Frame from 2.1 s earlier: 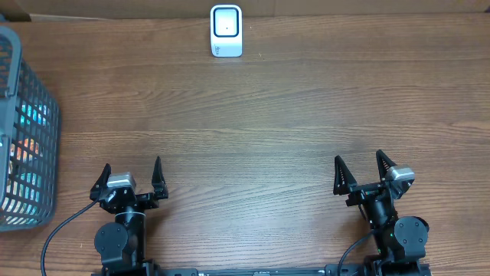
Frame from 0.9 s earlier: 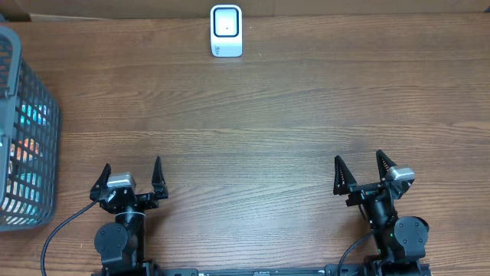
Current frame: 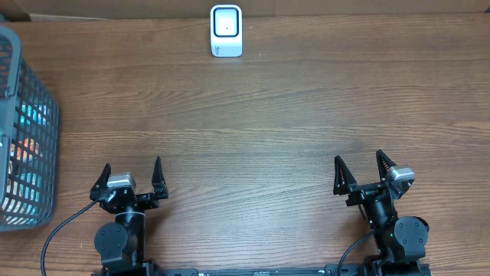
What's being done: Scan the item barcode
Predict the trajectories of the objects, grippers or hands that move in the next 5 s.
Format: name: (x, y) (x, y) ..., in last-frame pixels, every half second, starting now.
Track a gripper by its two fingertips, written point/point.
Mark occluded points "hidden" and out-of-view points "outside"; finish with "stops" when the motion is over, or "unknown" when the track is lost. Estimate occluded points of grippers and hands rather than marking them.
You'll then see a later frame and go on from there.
robot's left gripper: (111, 165)/(152, 160) (112, 165)/(153, 160) (94, 156)/(142, 150) (89, 124)/(138, 117) (42, 81)/(90, 61) outside outside outside/(4, 162) (2, 186)/(13, 178) outside outside

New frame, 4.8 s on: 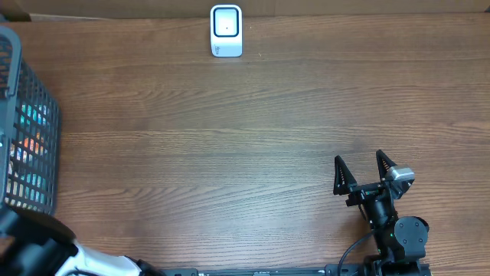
robot's left gripper: outside outside outside/(6, 175) outside/(5, 187) outside outside outside outside/(14, 174) outside outside outside

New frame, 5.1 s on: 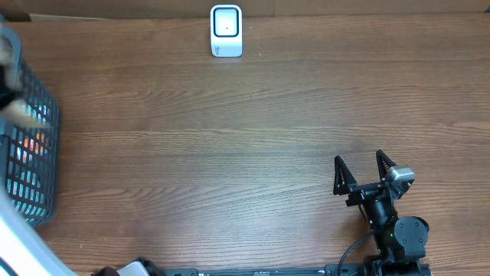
beige and brown snack pouch: (12, 90) (181, 78) (226, 119) (227, 124) stops
teal wipes packet: (27, 193) (27, 193) (27, 193) hidden (27, 193) (27, 193) (27, 193) (27, 193) (27, 193) (27, 193) (12, 174)
robot's left gripper: (3, 69)/(4, 69) (173, 79)/(174, 79) (208, 112)/(229, 111) (161, 66)/(203, 57) outside/(25, 70) outside outside/(9, 154) outside/(23, 175) (4, 215)/(34, 186) (22, 202)/(23, 200) outside

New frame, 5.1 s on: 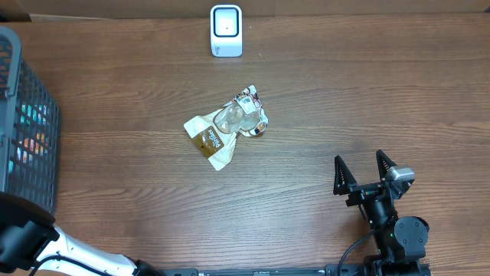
teal wipes packet: (8, 167) hidden (92, 78) (165, 120) (176, 132) (181, 137) stops
robot's left gripper: outside outside (112, 81)/(113, 81) (158, 122)/(170, 121) (147, 103)/(168, 101) (27, 37)/(84, 29) outside outside outside outside/(14, 124) (31, 152)/(48, 135)

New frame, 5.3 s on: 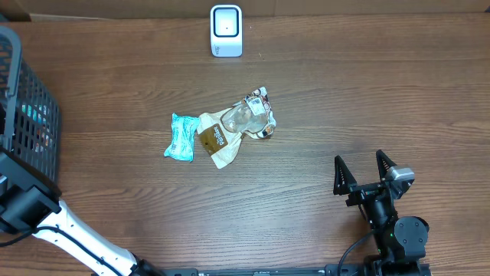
orange tissue pack: (30, 146) (19, 97) (99, 63) (176, 86) (206, 137) (205, 154) stops
teal tissue pack: (33, 115) (33, 115) hidden (33, 115) (33, 115) (33, 115) (33, 115) (34, 117) (38, 119) (41, 120) (44, 122)
robot's left gripper: (38, 144)/(38, 144) outside (72, 46)/(72, 46) (185, 95)/(185, 95) (186, 119)/(215, 119) (71, 50)/(116, 36) outside (6, 130)/(27, 104) (20, 120)/(42, 98) (23, 118)/(37, 105) (34, 121)/(35, 120)

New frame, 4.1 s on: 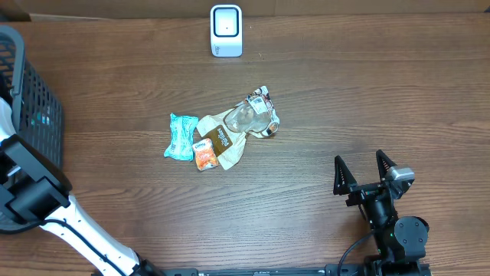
teal tissue pack: (39, 119) (42, 121) (45, 122) (27, 79) (138, 83) (220, 129) (221, 152) stops
robot's left gripper: (20, 121)/(41, 99) (28, 120)/(39, 110) (36, 121)/(36, 121) outside (149, 65)/(150, 64) (216, 114)/(218, 115) (191, 113)/(225, 114) outside/(11, 66) outside outside/(6, 133) outside/(4, 143)

